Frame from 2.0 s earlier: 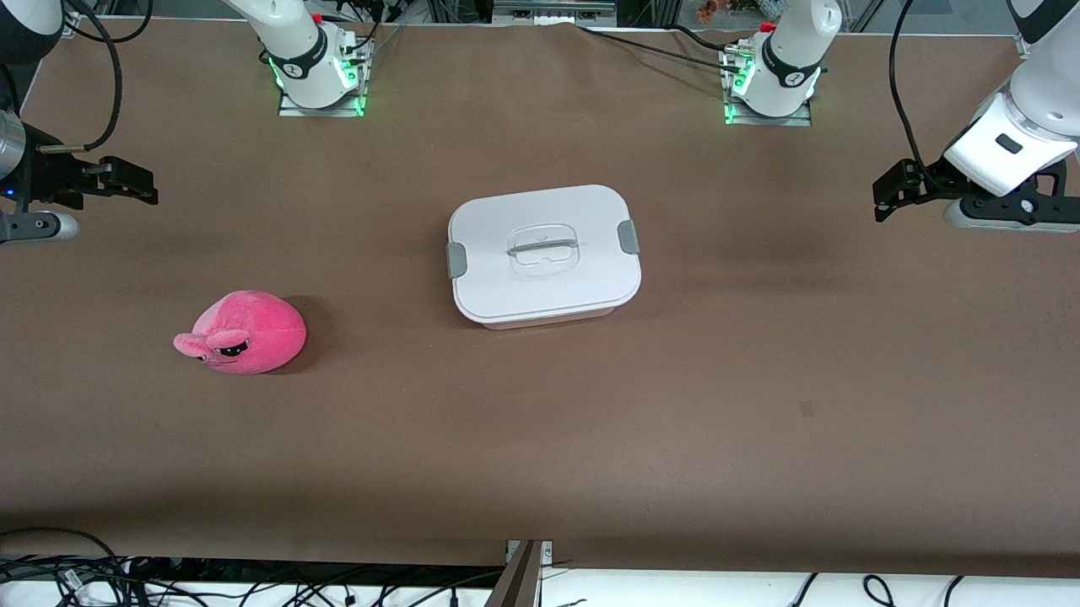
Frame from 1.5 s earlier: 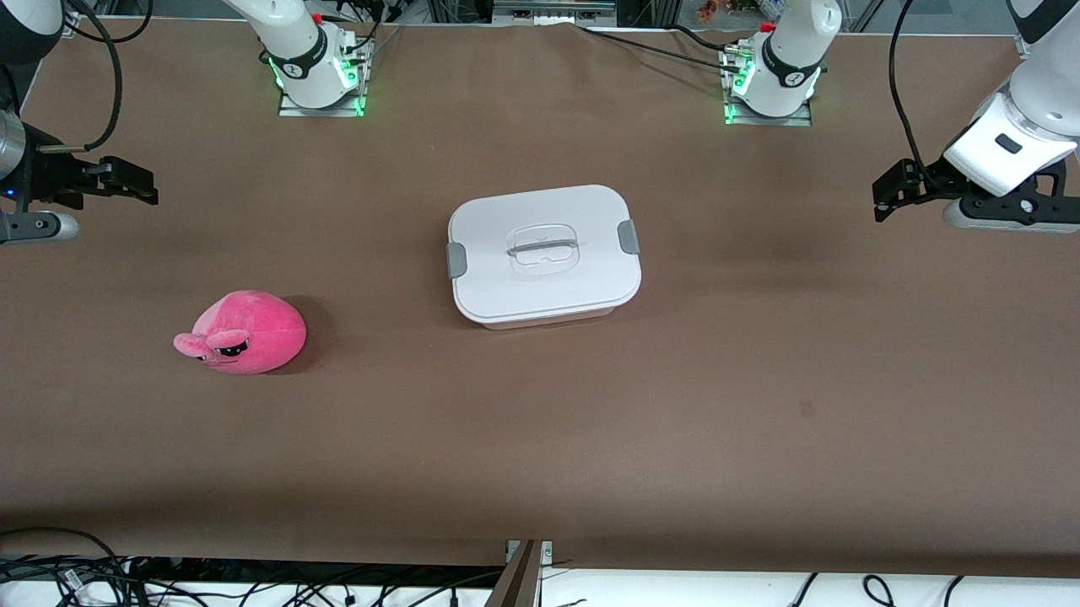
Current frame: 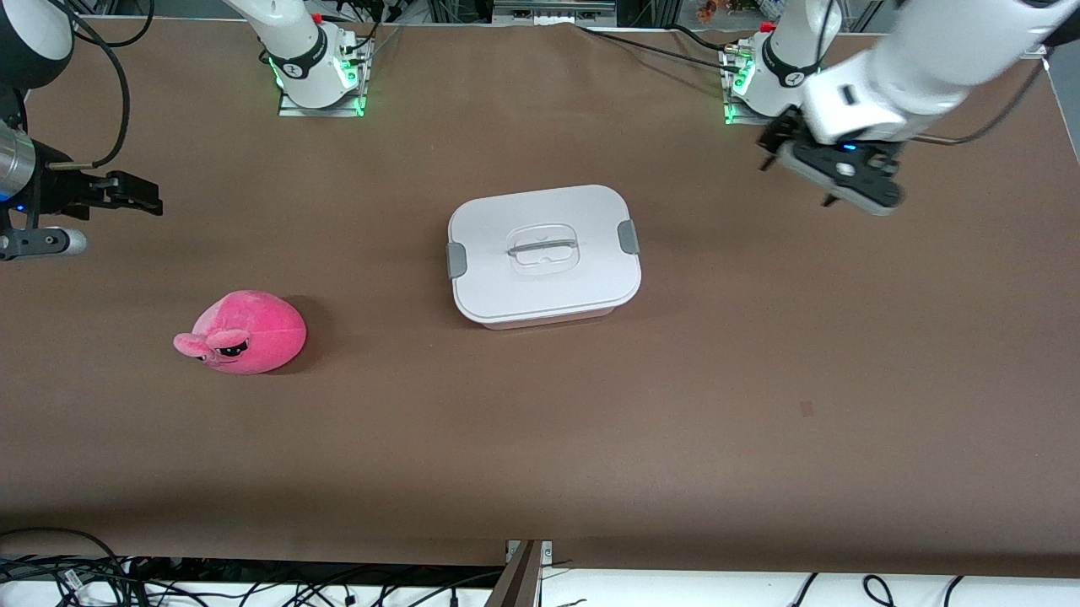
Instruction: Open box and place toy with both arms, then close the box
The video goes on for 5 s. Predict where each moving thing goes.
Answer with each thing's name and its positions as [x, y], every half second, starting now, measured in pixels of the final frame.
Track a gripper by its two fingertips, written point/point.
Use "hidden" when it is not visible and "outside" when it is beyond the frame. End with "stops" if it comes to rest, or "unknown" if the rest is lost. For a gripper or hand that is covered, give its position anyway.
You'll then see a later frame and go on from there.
white box lid with handle: [543, 251] [543, 251] [543, 251] [543, 251] [544, 249] [546, 246] [608, 225] [730, 220] [856, 226] [900, 240] [899, 241]
pink plush toy: [245, 332] [245, 332] [245, 332] [245, 332] [246, 332] [249, 332] [277, 322] [327, 296] [385, 264] [437, 249] [462, 255]
robot's left gripper: [768, 167]/[826, 199] [632, 160]/[674, 205] [568, 219]/[588, 267] [542, 223]/[553, 268] [547, 238]/[552, 262] [551, 240]/[551, 243] [576, 191]/[577, 194] [701, 171]/[703, 175] [861, 204]/[864, 208] [912, 230]/[915, 235] [906, 231]/[908, 236]
robot's right gripper: [89, 212]/[157, 209] [117, 242]/[179, 239] [149, 287]/[205, 285] [172, 303]/[224, 301] [187, 317]/[237, 315] [215, 324]/[235, 323] [243, 330]/[246, 329] [271, 298]/[274, 296] [374, 248]/[376, 244] [442, 225]/[444, 221] [475, 243]/[476, 240]

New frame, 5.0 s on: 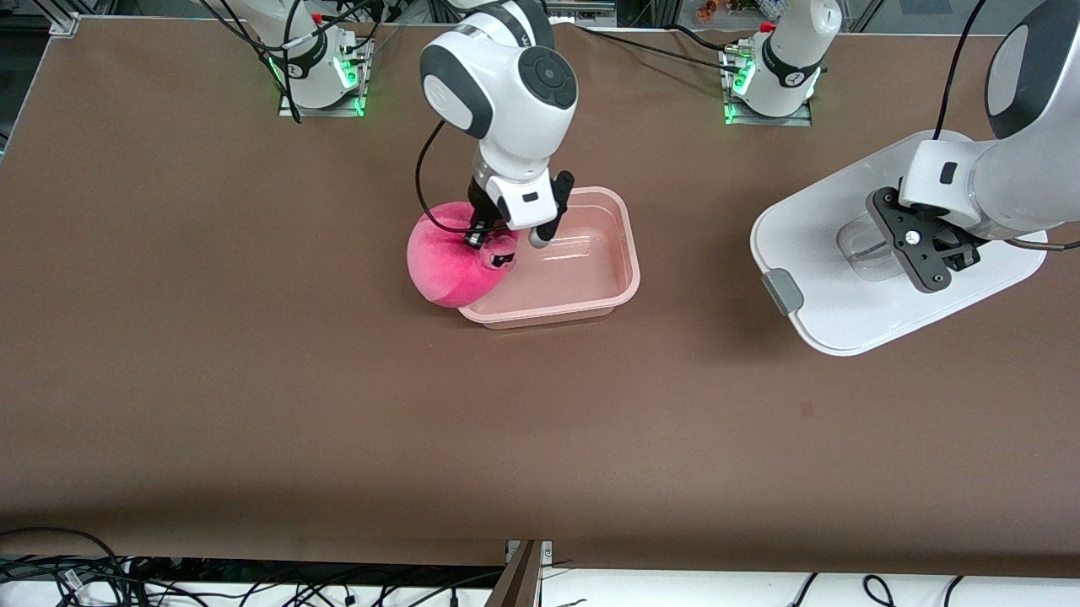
white box lid with handle: [899, 241] [898, 241] [896, 241] [892, 241] [811, 234] [680, 238] [569, 246] [553, 262] [542, 258] stops
pink plush toy: [459, 255] [511, 262] [518, 263] [518, 263] [518, 263] [518, 263] [518, 263] hidden hidden hidden hidden
robot's left gripper: [906, 231]/[908, 236] [905, 232]/[907, 236] [903, 232]/[906, 236] [900, 231]/[902, 236] [863, 227]/[865, 231] [681, 225]/[681, 230] [570, 237]/[571, 241] [558, 251]/[559, 255] [546, 247]/[547, 251] stops
robot's right gripper: [472, 243]/[474, 240] [535, 225]/[556, 202] [432, 231]/[481, 203] [271, 288]/[332, 270] [175, 268]/[238, 258] [105, 254]/[172, 246] [70, 207]/[142, 201] [70, 187]/[142, 181] [67, 192]/[138, 187] stops

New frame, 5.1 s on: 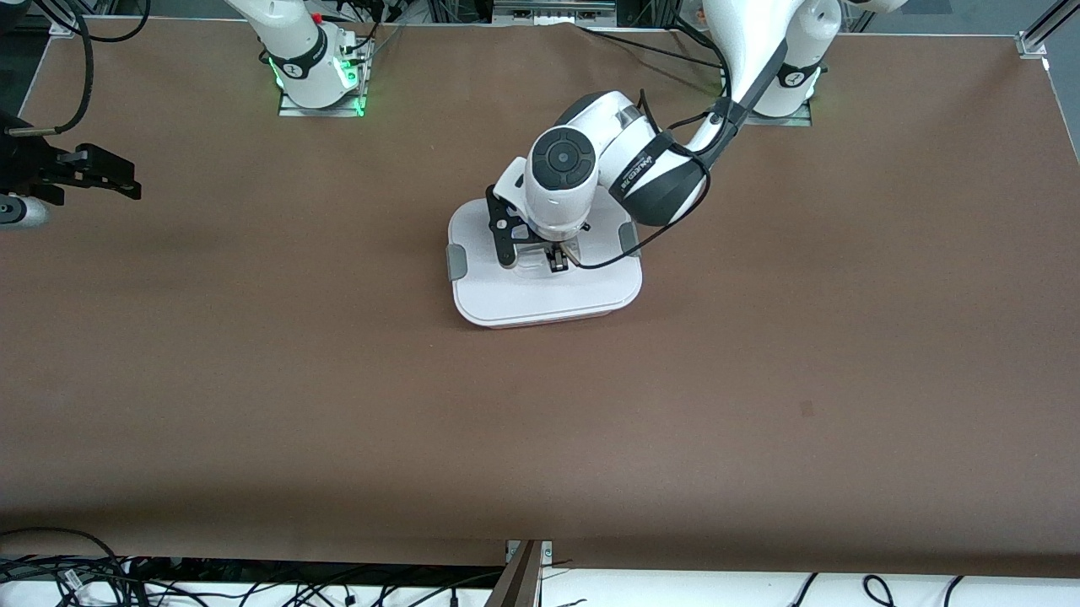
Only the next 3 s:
robot's left gripper: [550, 246]/[551, 249] [549, 238]/[550, 241] [552, 215]/[562, 244] [646, 181]/[694, 219] [815, 207]/[891, 216] [891, 230]/[964, 229] [893, 214]/[964, 213]

